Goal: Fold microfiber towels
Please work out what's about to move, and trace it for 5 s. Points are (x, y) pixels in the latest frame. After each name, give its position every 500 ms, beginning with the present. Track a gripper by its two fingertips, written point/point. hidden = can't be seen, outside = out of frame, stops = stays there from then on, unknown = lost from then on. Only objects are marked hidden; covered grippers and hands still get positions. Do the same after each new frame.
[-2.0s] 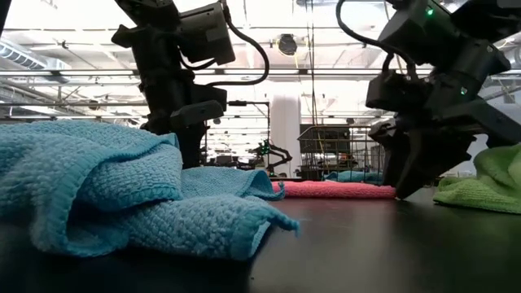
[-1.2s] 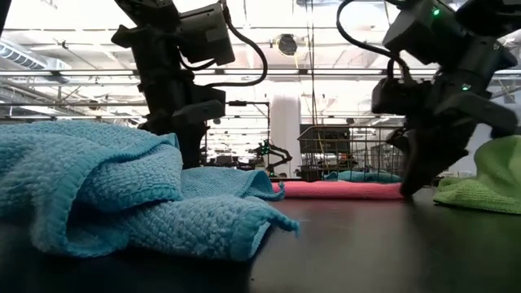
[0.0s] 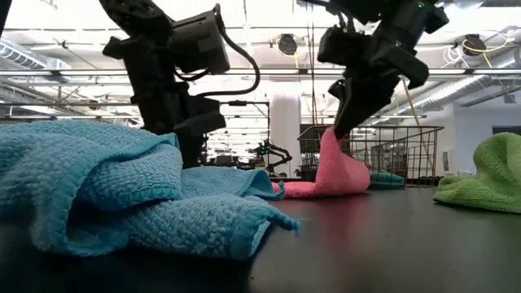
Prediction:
pink microfiber towel: (308, 174) (293, 160) (282, 159) (268, 159) (260, 160) (266, 159) (278, 157) (291, 155) (296, 155) (293, 157) (276, 164)
robot's left gripper: (185, 192)/(193, 192) (193, 192)/(202, 192) (192, 190)/(200, 190) (205, 166)/(206, 166) (195, 171)/(197, 171) (182, 173)/(192, 176) (198, 177)/(210, 178) (233, 197)/(247, 196) (240, 175)/(256, 169) (198, 140)/(202, 139) (187, 141)/(189, 141)
robot's right gripper: (335, 136)/(335, 136) (301, 102)/(301, 102) (284, 94)/(284, 94) (259, 101)/(259, 101) (262, 106)/(262, 106) (263, 107)/(263, 107) (263, 108)/(263, 108) (274, 95)/(274, 95) (280, 100)/(280, 100) (269, 94)/(269, 94) (227, 133)/(227, 133)

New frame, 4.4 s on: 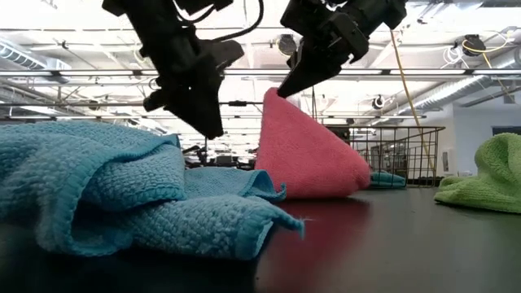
pink microfiber towel: (296, 155) (279, 163) (265, 169) (262, 172) (262, 175) stops
robot's left gripper: (213, 137)/(219, 135) (189, 141)/(189, 141) (187, 141)/(187, 141) (213, 127)/(214, 127) (211, 165)/(213, 164) (206, 168)/(208, 167) stops
robot's right gripper: (276, 96)/(276, 96) (232, 122)/(232, 122) (217, 146)/(217, 146) (216, 148)/(215, 147) (239, 166)/(237, 162) (274, 142)/(270, 142) (275, 157)/(273, 157) (282, 171)/(280, 171) (277, 167)/(276, 168) stops

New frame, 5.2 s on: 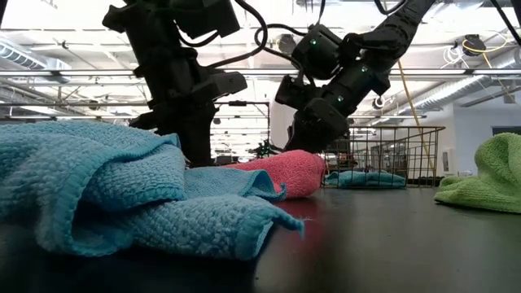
pink microfiber towel: (262, 177) (261, 177) (262, 177) (265, 176) (265, 176) (266, 181) (266, 181) (267, 182) (269, 183) (270, 184) (280, 185)
robot's left gripper: (206, 168)/(208, 168) (206, 168)/(209, 168) (206, 168)/(209, 168) (210, 137)/(212, 136) (212, 131)/(214, 130) (214, 131)/(216, 130) (224, 149)/(225, 148) (221, 187)/(222, 187) (222, 189)/(223, 189) (222, 189)/(224, 189) (234, 188)/(236, 188)
robot's right gripper: (276, 170)/(275, 170) (274, 183)/(273, 184) (270, 172)/(270, 172) (268, 155)/(268, 155) (275, 158)/(275, 158) (274, 154)/(274, 151) (288, 144)/(286, 143) (292, 172)/(292, 172) (326, 191)/(326, 191) (319, 166)/(314, 164) (326, 179)/(314, 171)

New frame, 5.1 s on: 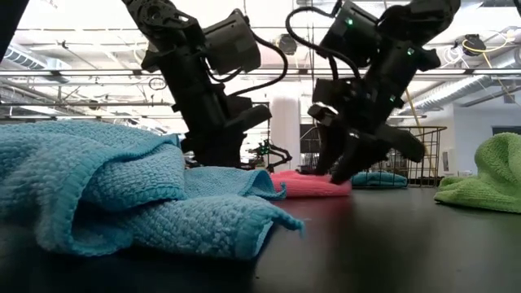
pink microfiber towel: (282, 185) (291, 186) (291, 186) (291, 186) (294, 186) (293, 184) (298, 106) (306, 72) (339, 105) (338, 126) (333, 138)
robot's left gripper: (239, 186)/(241, 186) (241, 185)/(243, 184) (241, 184)/(243, 184) (251, 181)/(253, 180) (257, 193)/(259, 192) (260, 186)/(262, 185) (259, 69)/(261, 67) (239, 20)/(240, 18) (235, 25)/(237, 23) (235, 25)/(237, 23) (233, 29)/(234, 27)
robot's right gripper: (332, 187)/(319, 178) (346, 179)/(328, 170) (358, 185)/(339, 177) (352, 196)/(335, 185) (358, 204)/(347, 197) (346, 195)/(346, 194) (300, 70)/(300, 70) (315, 30)/(315, 30) (340, 75)/(340, 75) (336, 96)/(336, 96) (332, 110)/(332, 110)

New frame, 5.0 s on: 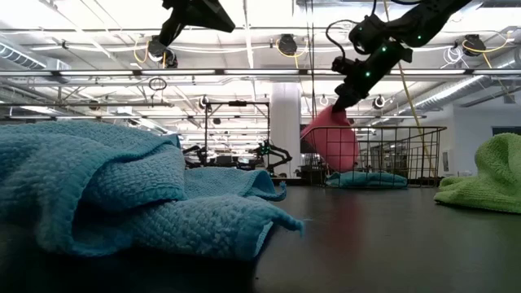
pink microfiber towel: (333, 138) (341, 154) (352, 158) (358, 161) (360, 167) stops
robot's left gripper: (233, 29)/(234, 27) (233, 30)/(234, 28) (232, 32)/(233, 30) (231, 32)/(232, 31) (231, 33)/(232, 32) (231, 33)/(232, 32) (230, 34)/(232, 32) (230, 35)/(231, 33) (227, 38)/(228, 37) stops
robot's right gripper: (332, 110)/(332, 110) (352, 136)/(352, 136) (369, 145)/(369, 145) (381, 145)/(380, 145) (371, 121)/(369, 120) (377, 133)/(375, 133) (388, 142)/(383, 140) (387, 145)/(389, 145) (381, 148)/(386, 149) (387, 161)/(393, 160) (382, 160)/(389, 160)

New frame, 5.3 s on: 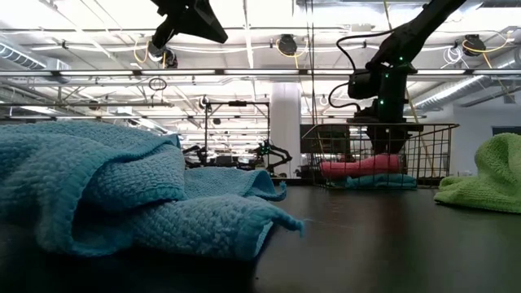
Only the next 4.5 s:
robot's left gripper: (226, 40)/(227, 39) (226, 40)/(227, 39) (226, 40)/(227, 39) (226, 40)/(227, 39) (226, 40)/(227, 38) (227, 39)/(228, 38) (227, 39)/(228, 38) (225, 43)/(226, 41) (214, 58)/(215, 56) (195, 99)/(196, 98)
robot's right gripper: (379, 160)/(389, 160) (387, 171)/(399, 171) (373, 168)/(385, 169) (379, 169)/(379, 169) (381, 160)/(381, 160) (382, 153)/(382, 153) (382, 153)/(385, 152) (366, 130)/(368, 131) (366, 125)/(367, 127) (334, 99)/(334, 103)

